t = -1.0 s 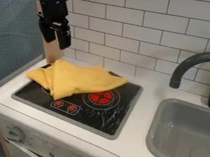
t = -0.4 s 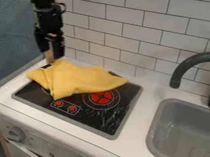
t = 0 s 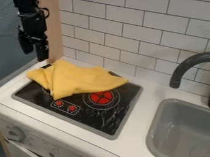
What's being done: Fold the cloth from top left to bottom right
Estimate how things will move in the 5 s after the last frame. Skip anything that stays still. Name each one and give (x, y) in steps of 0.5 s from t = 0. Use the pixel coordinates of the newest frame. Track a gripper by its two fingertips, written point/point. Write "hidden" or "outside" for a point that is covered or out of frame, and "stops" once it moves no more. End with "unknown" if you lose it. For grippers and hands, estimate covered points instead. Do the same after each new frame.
yellow cloth: (74, 79) (74, 79) (74, 79) (74, 79) (73, 78) (72, 78) (72, 77) (74, 77) (75, 76) (78, 79) (79, 83)
black robot gripper: (29, 53)/(42, 61) (31, 57)/(44, 64) (34, 61)/(45, 68) (35, 65)/(45, 71) (36, 69)/(44, 74) (37, 71)/(42, 75) (40, 69)/(43, 71) (46, 63)/(49, 65) (52, 59)/(55, 61) (58, 70)/(61, 72) (61, 85)/(63, 87)

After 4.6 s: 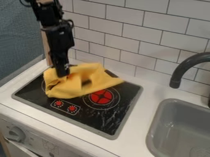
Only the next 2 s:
black robot gripper: (59, 75)/(62, 77) (61, 87)/(64, 89) (61, 93)/(66, 99) (59, 88)/(69, 100) (62, 82)/(72, 93)

